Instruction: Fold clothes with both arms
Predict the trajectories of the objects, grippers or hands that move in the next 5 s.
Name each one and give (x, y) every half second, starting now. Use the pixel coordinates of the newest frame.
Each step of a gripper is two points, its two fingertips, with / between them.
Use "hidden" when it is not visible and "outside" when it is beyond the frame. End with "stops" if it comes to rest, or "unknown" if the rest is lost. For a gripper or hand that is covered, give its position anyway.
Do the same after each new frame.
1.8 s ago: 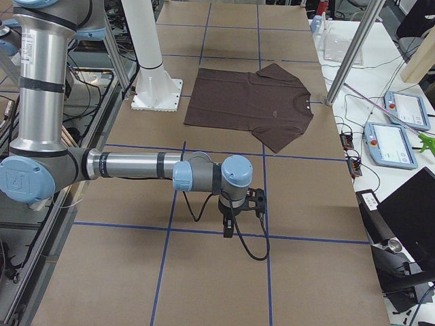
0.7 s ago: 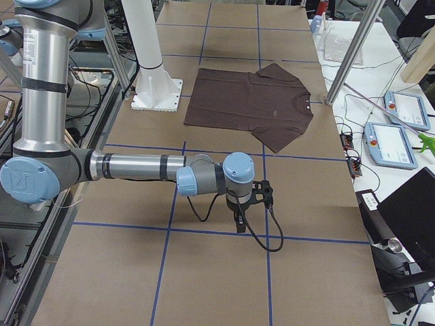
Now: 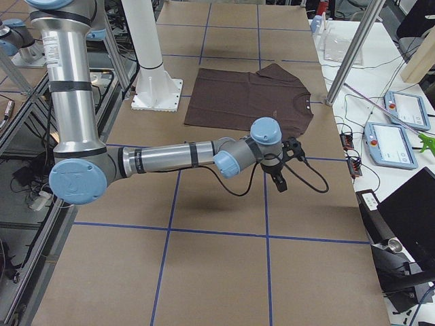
robot's right gripper: (270, 169)/(280, 188) (285, 132)/(289, 149) (287, 133)/(288, 147) (281, 140)/(282, 150) (278, 142)/(279, 151) (277, 144)/(278, 152) (277, 144)/(278, 153) (278, 146)/(278, 149) (281, 137)/(281, 137) (281, 116)/(281, 117) (279, 112)/(279, 113)

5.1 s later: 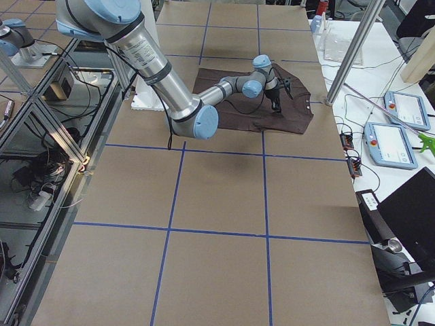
robot's left gripper: outside outside (270, 2)/(265, 7) (274, 25)/(272, 30) (277, 51)/(277, 55) (275, 61)/(276, 65) (275, 62)/(275, 66) (274, 64)/(275, 66) (276, 65)/(276, 65) (276, 70)/(276, 70) (272, 81)/(272, 81)
robot's right gripper: (279, 111)/(279, 112) (283, 103)/(284, 111) (287, 114)/(291, 128) (289, 131)/(296, 147) (288, 135)/(295, 151) stops

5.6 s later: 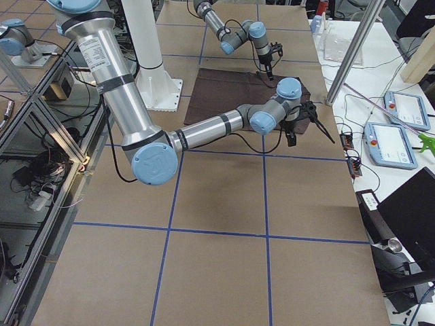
robot's left gripper: (271, 78)/(271, 81) (261, 62)/(260, 69) (244, 57)/(243, 63) (222, 57)/(220, 63) (204, 66)/(204, 70) (202, 68)/(202, 71) (202, 68)/(202, 72) stops
robot's right gripper: (285, 128)/(290, 145) (258, 111)/(259, 127) (222, 102)/(219, 118) (201, 106)/(197, 120) (197, 105)/(194, 119) (198, 104)/(194, 119) (198, 104)/(194, 118) (198, 104)/(194, 118) (197, 103)/(193, 118) (192, 111)/(187, 123) (190, 116)/(186, 126)

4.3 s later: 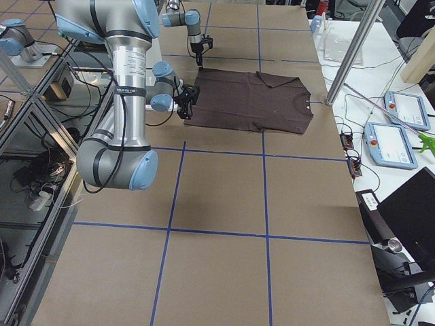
dark brown t-shirt: (248, 101) (248, 101) (248, 101) (248, 101) (248, 101) (248, 101) (245, 99) (241, 96) (245, 96) (249, 97) (253, 98)
robot's left gripper: (201, 71)/(201, 71) (201, 71)/(201, 71) (201, 71)/(201, 71) (201, 71)/(201, 71) (201, 71)/(201, 71) (201, 71)/(201, 71) (200, 69)/(200, 69) (193, 49)/(193, 49) (200, 40)/(200, 41) (229, 39)/(229, 39) (252, 44)/(252, 45)
robot's right gripper: (194, 106)/(190, 119) (191, 115)/(187, 125) (190, 117)/(186, 126) (188, 119)/(185, 126) (188, 121)/(185, 127) (187, 123)/(186, 124) (188, 119)/(188, 119) (183, 99)/(183, 99) (190, 93)/(190, 94) (224, 96)/(224, 96) (250, 99)/(249, 100)

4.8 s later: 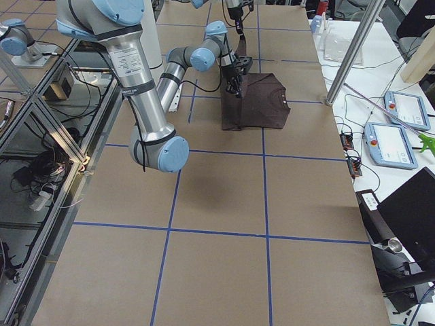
dark brown t-shirt: (251, 97) (254, 98) (257, 99) (257, 99) (257, 100) (257, 100) (257, 100) (257, 100) (257, 99) (257, 99) (262, 90)
robot's left gripper: (243, 40)/(243, 40) (264, 54)/(264, 54) (272, 65)/(272, 65) (272, 68)/(272, 68) (266, 62)/(266, 68) (243, 64)/(241, 70) (234, 69)/(233, 73) (232, 71)/(232, 73) (232, 72)/(231, 73) (233, 71)/(233, 72) (250, 62)/(250, 62)
robot's right gripper: (240, 97)/(240, 98) (266, 107)/(266, 107) (279, 120)/(279, 121) (277, 125)/(277, 126) (276, 116)/(274, 124) (273, 109)/(272, 121) stops

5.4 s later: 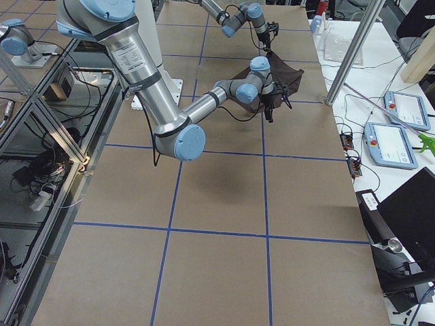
dark brown t-shirt: (266, 84) (271, 82) (276, 81) (278, 81) (278, 81) (278, 81) (278, 81) (278, 81) (275, 83) (267, 88) (250, 98)
robot's left gripper: (270, 54)/(270, 55) (292, 56)/(292, 57) (296, 51)/(296, 56) (293, 45)/(291, 53) stops
robot's right gripper: (272, 109)/(271, 122) (272, 108)/(271, 121) (272, 104)/(271, 117) (279, 94)/(277, 105) (277, 92)/(275, 99) (271, 97)/(270, 102) (268, 100)/(267, 104) (266, 102)/(266, 103) (265, 98)/(265, 98) (244, 102)/(244, 102) (222, 113)/(222, 113)

